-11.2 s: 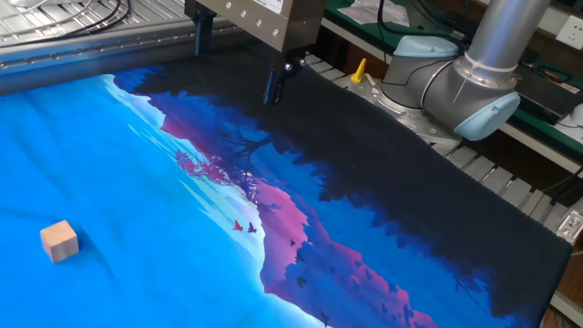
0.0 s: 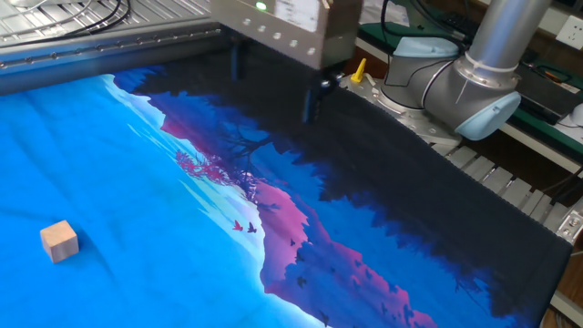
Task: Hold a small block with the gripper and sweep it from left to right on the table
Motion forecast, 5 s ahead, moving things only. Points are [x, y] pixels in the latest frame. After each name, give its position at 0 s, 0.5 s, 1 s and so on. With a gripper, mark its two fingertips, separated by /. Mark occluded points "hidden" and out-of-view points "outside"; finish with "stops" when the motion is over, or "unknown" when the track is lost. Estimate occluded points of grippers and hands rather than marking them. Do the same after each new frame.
gripper: [279, 100]/[274, 97] [262, 99]/[257, 96] [257, 106]/[229, 87] [270, 116]/[198, 72] [255, 107]/[211, 81] [253, 107]/[210, 80] [240, 102]/[208, 82] [212, 104]/[199, 94] [185, 119]/[174, 108] [174, 131]/[150, 107] [167, 138]/[144, 112]

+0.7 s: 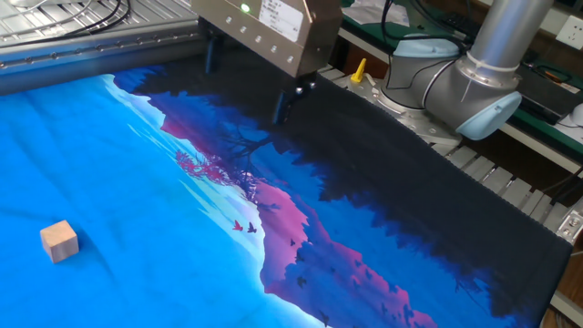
gripper: [248, 97]/[243, 94] [269, 113]/[211, 77] [260, 110]/[207, 78] [254, 107]/[210, 80] [251, 107]/[208, 80] [224, 97]/[210, 87] [201, 110]/[189, 100] [179, 128]/[156, 105] [171, 134]/[148, 108] [170, 147]/[146, 121] [178, 160]/[151, 136]

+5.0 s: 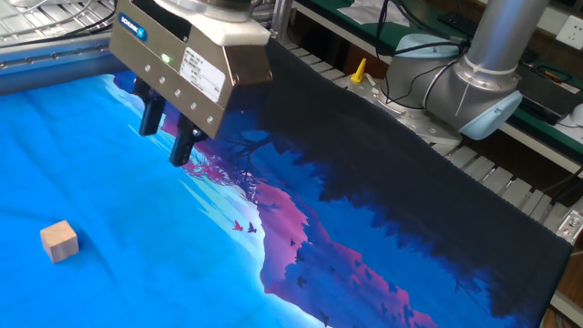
gripper: [177, 159]/[150, 135] [173, 151]/[169, 147] [195, 143]/[191, 140] [225, 173]/[179, 143] [242, 178]/[174, 140] [209, 184]/[142, 142] [164, 187]/[114, 152] [151, 203]/[100, 166] [167, 223]/[119, 188] [175, 228]/[130, 192] [165, 227]/[116, 194]

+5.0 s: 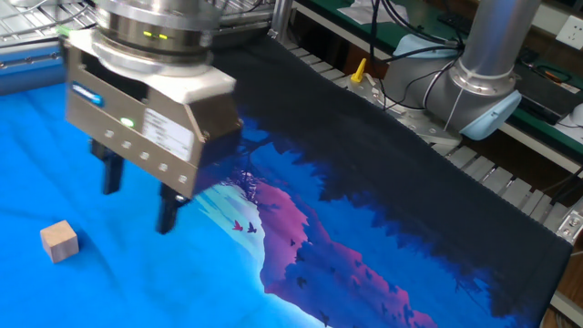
gripper: [165, 227]/[116, 194] [118, 220]/[66, 187] [96, 218]/[44, 184] [99, 226]/[47, 195] [107, 227]/[55, 197] [117, 223]/[71, 192] [109, 215]/[85, 192] [111, 210]/[87, 188] [94, 214]/[56, 181] [81, 227]/[43, 193] [76, 237]/[38, 203]

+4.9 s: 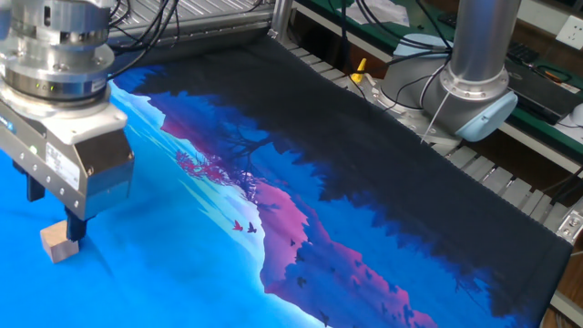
gripper: [76, 236]/[39, 202] [70, 246]/[34, 212] [67, 252]/[35, 222] [65, 252]/[41, 229] [65, 254]/[42, 232] [67, 257]/[44, 235] [78, 256]/[54, 234] [79, 256]/[56, 234] [78, 256]/[55, 234] [73, 251]/[61, 240] [74, 251]/[63, 241]

